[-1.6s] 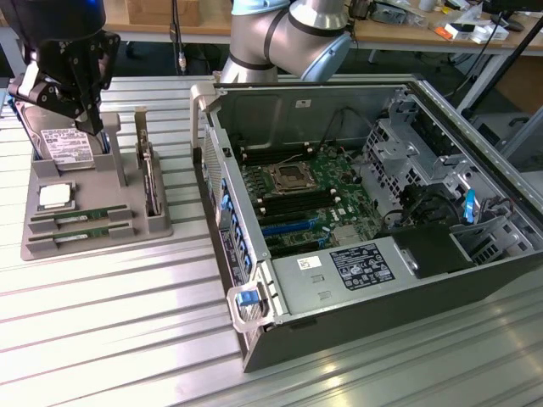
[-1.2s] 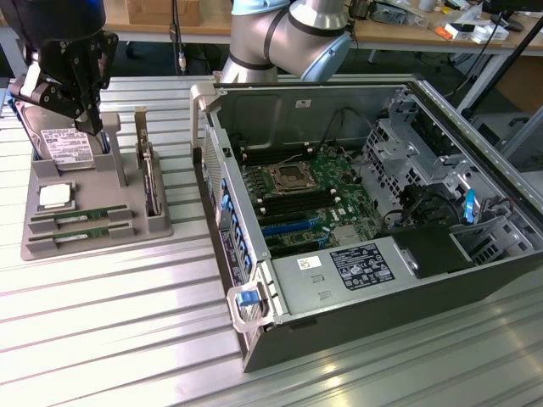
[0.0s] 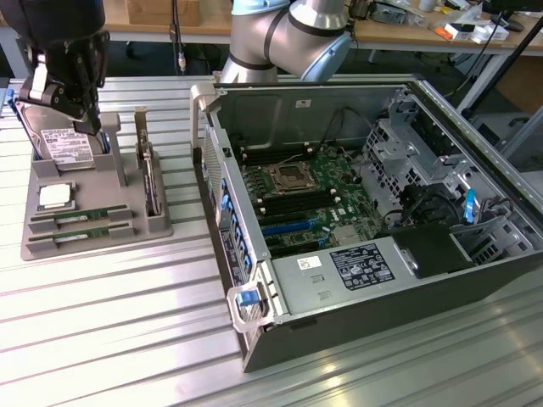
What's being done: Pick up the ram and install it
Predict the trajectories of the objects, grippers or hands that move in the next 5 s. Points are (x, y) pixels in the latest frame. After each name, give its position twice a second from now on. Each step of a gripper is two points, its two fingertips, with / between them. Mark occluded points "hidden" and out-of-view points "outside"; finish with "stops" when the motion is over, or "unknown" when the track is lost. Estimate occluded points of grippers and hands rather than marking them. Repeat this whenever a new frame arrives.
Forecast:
gripper: (89, 132)/(88, 132) (88, 132)/(88, 133) (88, 132)/(88, 133) (91, 127)/(85, 139) (91, 128)/(85, 140) (92, 132)/(87, 144) (93, 136)/(88, 148) (94, 138)/(88, 149) (95, 140)/(89, 152) stops

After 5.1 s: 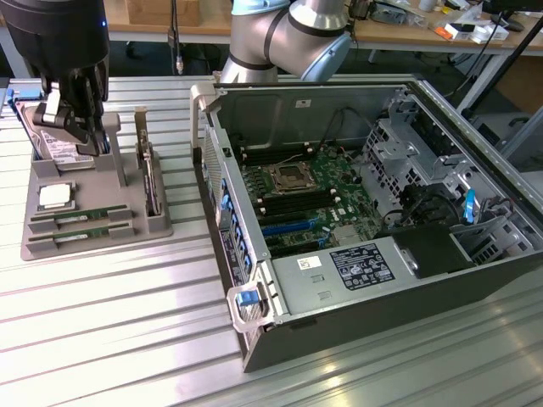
gripper: (95, 143)/(90, 155) (96, 144)/(90, 156) (96, 146)/(91, 158) (97, 148)/(92, 160) (97, 150)/(92, 162) (98, 152)/(93, 164) (99, 154)/(94, 166) (99, 156)/(94, 168) (100, 158)/(95, 170) stops

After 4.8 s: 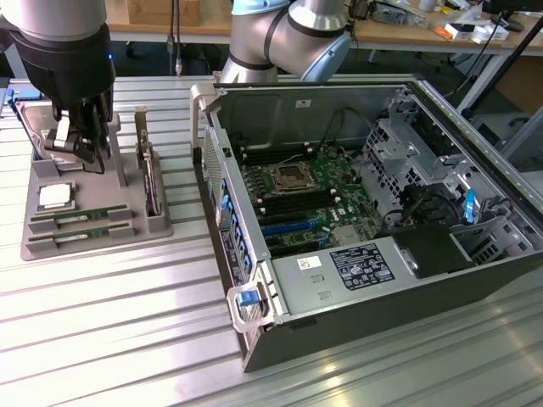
gripper: (100, 161)/(96, 172) (101, 163)/(96, 174) (102, 165)/(97, 176) (102, 167)/(97, 179) (103, 169)/(98, 180) (103, 171)/(99, 183) (104, 172)/(99, 184) (104, 174)/(100, 186) (105, 176)/(100, 188) stops

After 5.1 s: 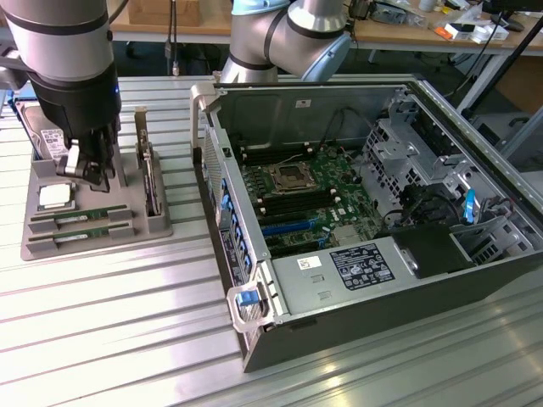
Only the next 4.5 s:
gripper: (106, 180)/(101, 191) (106, 181)/(102, 193) (107, 183)/(102, 194) (107, 185)/(103, 196) (108, 187)/(104, 198) (109, 189)/(104, 200) (109, 190)/(105, 202) (110, 193)/(105, 204) (110, 194)/(106, 206) (111, 198)/(107, 209)

